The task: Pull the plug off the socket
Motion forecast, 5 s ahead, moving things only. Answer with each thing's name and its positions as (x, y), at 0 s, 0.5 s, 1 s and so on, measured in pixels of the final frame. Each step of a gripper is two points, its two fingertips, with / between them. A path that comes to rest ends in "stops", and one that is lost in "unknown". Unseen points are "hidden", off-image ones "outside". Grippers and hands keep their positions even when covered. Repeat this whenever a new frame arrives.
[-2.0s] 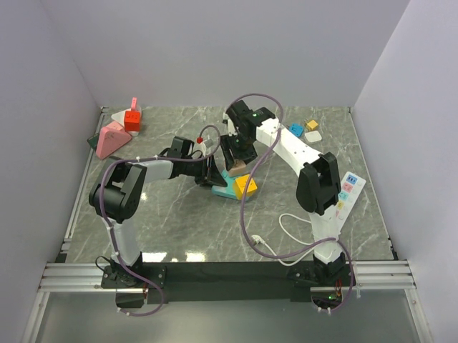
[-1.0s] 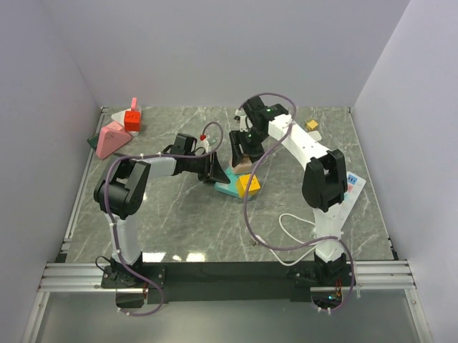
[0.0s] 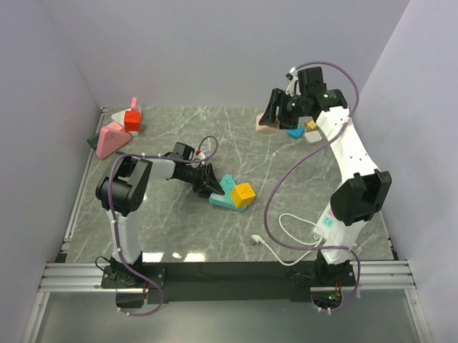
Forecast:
teal triangular socket: (227, 195) (224, 192) (224, 191) (224, 191) (223, 190) (222, 190) (221, 189) (220, 188) (216, 190) (215, 189) (217, 186)
beige cube plug: (266, 124) (279, 128) (282, 126) stops
large yellow cube plug: (243, 194) (240, 192) (239, 191) (239, 191) (239, 190) (238, 190) (238, 190) (237, 188) stops
robot's left gripper: (219, 198)/(223, 194) (215, 193)/(220, 189) (215, 191)/(220, 187) (215, 191)/(220, 187) (214, 190)/(219, 186) (214, 190)/(219, 186) (213, 190)/(218, 186) (204, 189)/(214, 181) (207, 184)/(216, 176) (212, 185)/(219, 180) (217, 185)/(221, 182)
robot's right gripper: (260, 123)/(274, 128) (279, 123)/(288, 132) (277, 119)/(284, 130) (277, 125)/(287, 141) (254, 147)/(273, 155) (233, 187)/(252, 182) (228, 195)/(240, 192) (226, 192)/(238, 188) (223, 195)/(233, 190) (222, 193)/(234, 189) (225, 192)/(237, 188)

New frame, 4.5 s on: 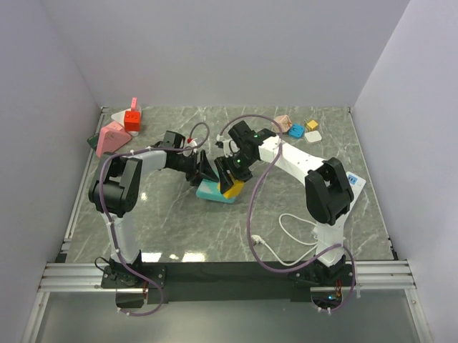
teal triangular socket: (215, 189) (217, 186) (217, 186) (214, 180) (215, 182) (213, 187) (212, 189) (210, 182) (208, 169) (218, 169) (251, 183)
large yellow cube plug: (231, 187) (234, 187) (236, 188) (232, 182) (233, 184) (244, 171) (272, 147) (296, 149) (298, 138) stops
robot's left gripper: (212, 186)/(219, 180) (217, 185)/(221, 182) (216, 189)/(220, 185) (214, 181)/(217, 177) (214, 183)/(218, 179) (212, 185)/(216, 182) (210, 189)/(214, 185) (207, 182)/(212, 179) (205, 169)/(210, 166) (207, 165)/(212, 163) (247, 182)/(252, 180)
robot's right gripper: (222, 192)/(234, 187) (225, 192)/(237, 188) (228, 192)/(239, 191) (223, 184)/(236, 180) (223, 188)/(237, 182) (231, 179)/(244, 176) (259, 145)/(272, 149) (291, 144)/(300, 155) (293, 130)/(301, 145) (304, 128)/(315, 146) (317, 134)/(330, 153)

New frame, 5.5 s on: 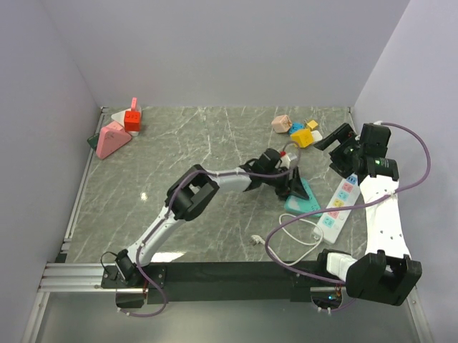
teal triangular socket: (302, 200) (295, 204) (289, 201) (298, 203) (304, 204) stops
pink triangular socket: (112, 141) (112, 141) (112, 141) (112, 141) (112, 141) (112, 141) (112, 141) (112, 141) (112, 141) (114, 142) (144, 152)
pink cube plug: (114, 131) (114, 131) (114, 131) (114, 131) (114, 131) (114, 131) (114, 131) (114, 131) (114, 131) (117, 131) (151, 142)
dark green cube plug: (97, 141) (97, 141) (97, 141) (97, 141) (97, 141) (97, 141) hidden hidden hidden hidden (141, 146)
robot's left gripper: (299, 202)/(308, 198) (282, 203)/(299, 202) (258, 195)/(274, 196) (275, 200)/(275, 200) (274, 206)/(274, 206) (163, 145)/(184, 134) (118, 143)/(123, 120) (108, 141)/(100, 118) (116, 145)/(107, 125) (121, 149)/(114, 133) (136, 158)/(136, 145)
robot's right gripper: (316, 145)/(331, 163) (316, 145)/(331, 164) (315, 145)/(330, 164) (316, 145)/(330, 162) (315, 145)/(329, 162) (312, 146)/(326, 164) (304, 149)/(319, 166) (300, 150)/(315, 167) (297, 150)/(311, 166) stops

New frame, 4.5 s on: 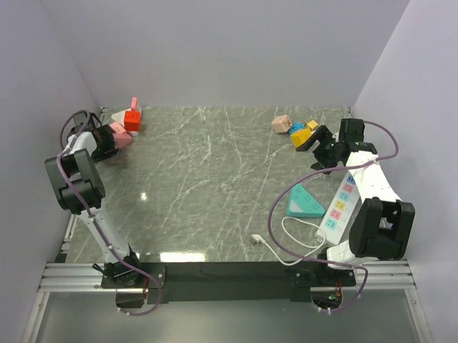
pink triangular socket: (114, 142) (146, 152) (179, 172) (206, 191) (206, 191) (206, 190) (201, 187) (198, 184) (198, 183) (200, 183) (203, 182)
pink cube plug: (117, 131) (154, 143) (189, 168) (219, 191) (219, 192) (219, 192) (215, 191) (211, 189) (211, 189) (212, 188) (215, 186)
dark green cube plug: hidden (141, 146) (178, 159) (215, 172) (216, 172) (216, 172) (212, 170) (212, 169) (211, 170) (213, 170) (215, 169)
red cube plug: (132, 121) (140, 118) stops
flat pink plug: (134, 104) (127, 110) stops
robot's left gripper: (121, 149)/(115, 135) (140, 159)/(140, 146) (192, 190)/(201, 183) (197, 188)/(207, 185) (198, 188)/(208, 185) (199, 188)/(208, 185) (177, 177)/(193, 169) (178, 184)/(196, 174) (180, 188)/(196, 178) (191, 181)/(201, 176) (193, 179)/(199, 176)
robot's right gripper: (297, 150)/(311, 166) (297, 149)/(311, 164) (279, 157)/(296, 169) (232, 181)/(249, 182) (216, 189)/(234, 190) (211, 190)/(223, 194) (208, 187)/(219, 193) (204, 182)/(214, 190) (202, 180)/(213, 190) (202, 182)/(212, 192) (206, 179)/(215, 190)

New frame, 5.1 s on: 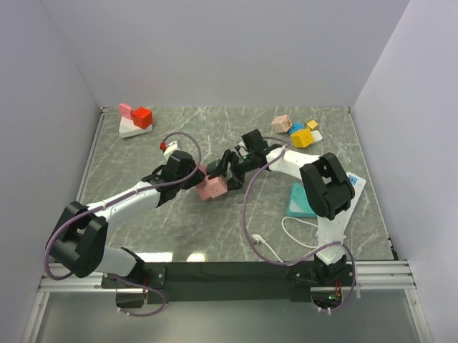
pink triangular socket: (204, 182) (209, 177) (208, 177) (212, 178) (210, 179) (204, 180) (191, 184) (191, 183) (197, 183) (201, 183) (207, 184)
pink cube plug: (216, 186) (222, 182) (220, 180) (227, 182) (226, 182) (240, 169) (263, 146) (275, 132) (267, 135) (253, 141) (253, 141)
dark green cube plug: (216, 169) (222, 163) (220, 162) (225, 163) (222, 163) (216, 165) (203, 173) (203, 173) (210, 172) (215, 173) (223, 176)
robot's left gripper: (195, 178)/(202, 174) (201, 173)/(208, 170) (199, 172)/(207, 169) (206, 172)/(213, 169) (201, 173)/(208, 170) (190, 179)/(197, 177) (184, 179)/(191, 176) (184, 180)/(192, 177) (192, 178)/(199, 176) (196, 179)/(203, 176) (202, 181)/(209, 178)
robot's right gripper: (210, 178)/(219, 189) (215, 176)/(226, 185) (213, 174)/(224, 183) (223, 174)/(232, 184) (216, 175)/(226, 184) (239, 158)/(246, 169) (269, 132)/(278, 143) (271, 130)/(280, 141) (271, 118)/(284, 132) (248, 137)/(264, 149) (224, 161)/(238, 175)

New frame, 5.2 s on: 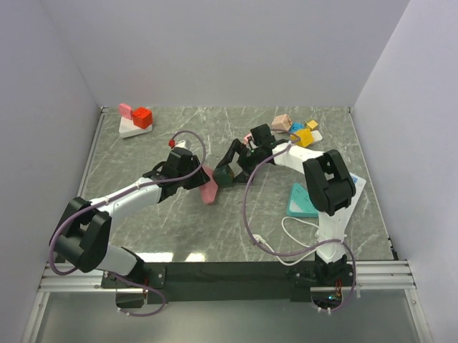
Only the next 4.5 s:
large yellow cube plug: (302, 138) (302, 138) (302, 138) (302, 138) (302, 138) (302, 138) (302, 138) (303, 138) (307, 142) (310, 146)
pink triangular socket: (208, 184) (205, 182) (213, 173) (217, 173) (215, 183) (218, 177) (203, 177) (204, 176) (221, 183) (253, 197)
dark green cube plug: (223, 176) (222, 174) (230, 165) (234, 165) (231, 173) (239, 167) (244, 164) (264, 145) (273, 134) (277, 137)
robot's left gripper: (202, 181)/(209, 178) (201, 180)/(208, 177) (206, 171)/(212, 168) (210, 169)/(217, 167) (208, 179)/(214, 178) (213, 173)/(220, 171) (197, 168)/(204, 166) (195, 171)/(202, 169) (214, 182)/(220, 180) (248, 196)/(253, 195)
robot's right gripper: (217, 167)/(231, 181) (212, 172)/(221, 182) (222, 161)/(230, 171) (228, 161)/(236, 171) (222, 172)/(232, 181) (232, 163)/(240, 172) (224, 170)/(234, 178) (265, 147)/(275, 156) (266, 128)/(276, 140) (274, 117)/(288, 132)

